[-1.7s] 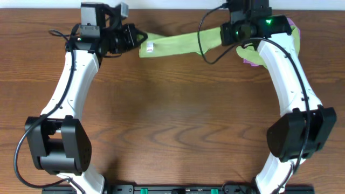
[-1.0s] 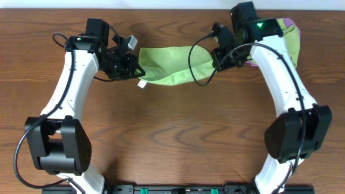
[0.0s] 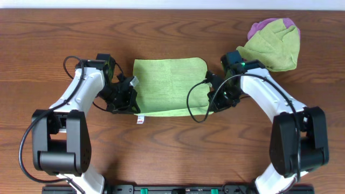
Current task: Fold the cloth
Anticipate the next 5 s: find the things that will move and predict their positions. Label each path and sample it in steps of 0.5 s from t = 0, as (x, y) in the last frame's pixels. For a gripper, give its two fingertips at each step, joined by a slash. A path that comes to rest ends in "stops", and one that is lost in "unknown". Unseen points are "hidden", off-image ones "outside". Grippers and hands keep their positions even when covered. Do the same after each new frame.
green cloth with white tag: (171, 87) (171, 81) (171, 75) (171, 73) stops
robot's left gripper: (139, 112)/(140, 112) (141, 83)/(141, 83) (138, 64)/(139, 64) (140, 60)/(141, 59) (140, 61)/(140, 60) (136, 61)/(141, 59) (134, 62)/(142, 59) (126, 59)/(142, 54) (144, 62)/(149, 62) (142, 73)/(145, 73) (143, 77)/(143, 77)
robot's right gripper: (209, 109)/(209, 109) (208, 80)/(208, 80) (210, 60)/(210, 60) (209, 58)/(209, 58) (207, 57)/(207, 57) (204, 61)/(209, 59) (204, 66)/(213, 64) (203, 69)/(217, 67) (193, 74)/(212, 78) (193, 83)/(209, 92) (192, 80)/(207, 90)

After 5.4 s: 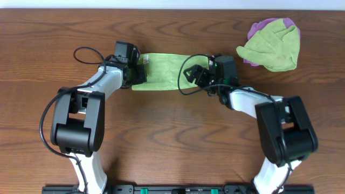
green cloth with white tag: (170, 72) (169, 72) (163, 71) (157, 70) (152, 71) (149, 72) (147, 73) (145, 74) (143, 74) (142, 75) (136, 84)
robot's left gripper: (143, 77)/(143, 77) (143, 79)/(143, 79) (144, 80)/(144, 79) (144, 77)/(144, 77) (122, 62)/(122, 62) (115, 62)/(115, 62) stops
robot's right gripper: (184, 72)/(198, 80) (189, 74)/(189, 74) (179, 66)/(179, 66) (165, 63)/(165, 63) (156, 69)/(156, 69) (149, 74)/(149, 74) (144, 79)/(148, 77) (130, 80)/(137, 77) (135, 84)/(143, 80) (134, 91)/(141, 87) (130, 94)/(136, 90)

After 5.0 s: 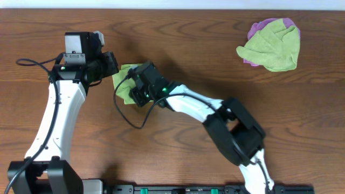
green cloth with white tag: (136, 84) (137, 83) (137, 83) (137, 83) (137, 83) (137, 83) (138, 81) (131, 63) (114, 41) (102, 41) (94, 42)
robot's left gripper: (115, 63)/(115, 63) (111, 71)/(112, 70) (114, 99)/(126, 92) (121, 107)/(133, 94) (123, 109)/(133, 94) (126, 106)/(135, 91) (129, 96)/(133, 88) (131, 73)/(131, 72) (109, 27)/(109, 27) (90, 36)/(90, 35) (82, 52)/(90, 41)
robot's right gripper: (130, 94)/(136, 90) (148, 79)/(156, 75) (205, 69)/(227, 66) (234, 92)/(262, 90) (237, 115)/(261, 117) stops

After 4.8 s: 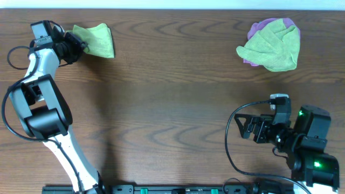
robot's left gripper: (86, 46)/(87, 44) (79, 57)/(90, 41) (70, 61)/(82, 45) (71, 55)/(90, 41) (73, 77)/(100, 68) (73, 122)/(103, 118) (84, 123)/(112, 123) (84, 139)/(112, 138) (81, 143)/(109, 142) stops

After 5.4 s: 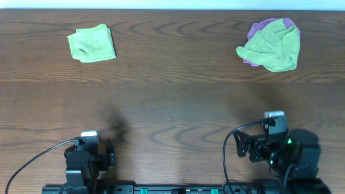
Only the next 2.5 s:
robot's right gripper: (234, 132)/(262, 128) (232, 139)/(258, 136) stops

